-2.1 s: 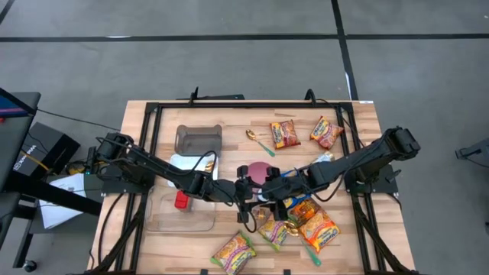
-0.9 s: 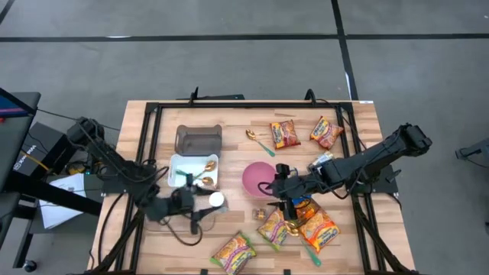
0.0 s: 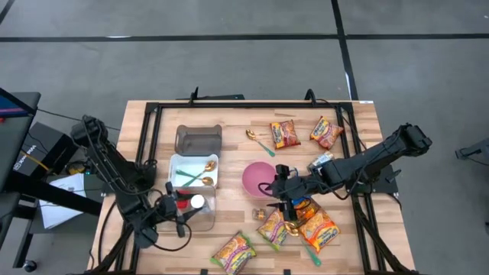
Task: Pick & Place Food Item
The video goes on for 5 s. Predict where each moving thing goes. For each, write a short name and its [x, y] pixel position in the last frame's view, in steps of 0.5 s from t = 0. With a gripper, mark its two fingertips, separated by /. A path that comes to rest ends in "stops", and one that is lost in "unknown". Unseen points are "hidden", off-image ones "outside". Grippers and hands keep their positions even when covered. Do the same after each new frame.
robot's left gripper: [200, 196]/[203, 206] [204, 195]/[207, 205] [204, 194]/[208, 203] [202, 193]/[207, 202] [204, 192]/[208, 201] [205, 190]/[210, 201] [204, 187]/[211, 202] [212, 182]/[216, 197] [206, 186]/[207, 200] [205, 187]/[208, 202] [202, 188]/[206, 202]

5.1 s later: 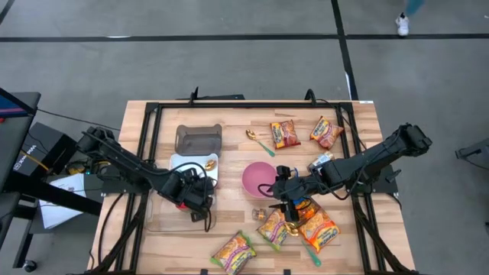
red-lidded spice jar: [183, 201] [183, 201] [183, 201] [183, 201] [183, 201] [183, 201] [184, 201] [187, 201] [191, 201] [196, 200] [198, 200]
robot's left gripper: [203, 189]/[206, 202] [206, 190]/[207, 200] [207, 191]/[206, 201] [209, 187]/[207, 201] [208, 185]/[207, 199] [181, 193]/[182, 202] [171, 201]/[171, 201] [181, 198]/[181, 198] [192, 196]/[192, 196] [192, 198]/[192, 198] [187, 199]/[187, 199]

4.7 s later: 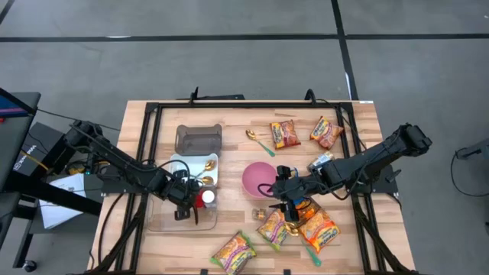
robot's left gripper: [192, 198]/[192, 198] [185, 201]/[185, 201] [196, 211]/[196, 211] [217, 214]/[215, 219] [227, 226]/[221, 238] [241, 249]/[236, 262] [244, 255]/[238, 268] [243, 254]/[237, 267] [242, 252]/[237, 264] [238, 254]/[234, 264] [237, 254]/[234, 263]
robot's right gripper: [269, 206]/[267, 192] [269, 206]/[267, 192] [270, 206]/[268, 192] [271, 207]/[269, 193] [273, 207]/[271, 193] [280, 211]/[277, 197] [284, 218]/[280, 203] stops

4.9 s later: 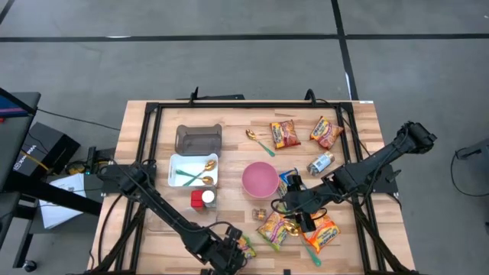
green noodle packet: [234, 254] [236, 254] [240, 254] [245, 245] [249, 209] [238, 159] [218, 136] [202, 129] [198, 135] stops
robot's left gripper: [237, 255]/[233, 263] [238, 257]/[236, 263] [238, 258]/[238, 258] [244, 253]/[244, 253] [247, 211]/[247, 211] [235, 150]/[235, 150] [212, 132]/[212, 132] [201, 127]/[201, 127] [195, 132]/[195, 132] stops
robot's right gripper: [283, 217]/[280, 203] [283, 217]/[280, 203] [283, 217]/[280, 203] [284, 217]/[280, 203] [285, 214]/[282, 199] [292, 205]/[290, 190] [297, 193]/[297, 178] [299, 187]/[300, 173] stops

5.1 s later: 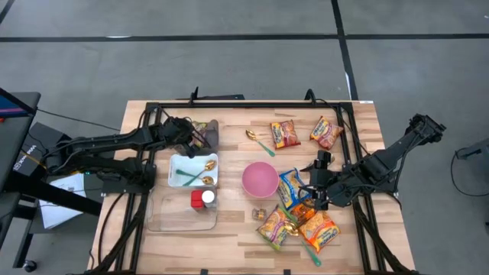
green noodle packet: [196, 135] [202, 135] [208, 134] stops
robot's left gripper: [193, 134]/[193, 134] [199, 133]/[199, 133] [206, 135]/[206, 135] [209, 137]/[210, 139] [216, 130]/[218, 134] [223, 168]/[222, 174] [222, 179]/[220, 185] [223, 182]/[222, 188] [244, 196]/[242, 204] [258, 212]/[255, 227] [265, 216]/[263, 229]

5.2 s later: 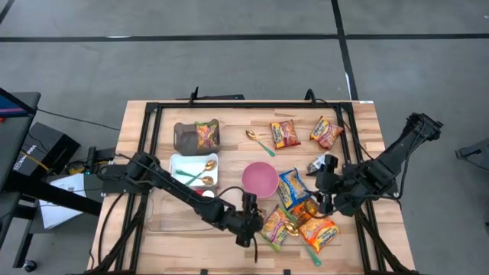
small glass jar: [259, 214] [259, 214] hidden hidden hidden hidden [243, 206] [209, 203] hidden hidden hidden
robot's left gripper: [262, 212]/[260, 224] [260, 207]/[258, 219] [257, 209]/[256, 221] [256, 208]/[254, 220] [256, 210]/[255, 219] [255, 208]/[254, 217] [238, 200]/[238, 210] [195, 204]/[198, 214] [170, 204]/[175, 212] [172, 202]/[178, 209] [177, 200]/[183, 208]

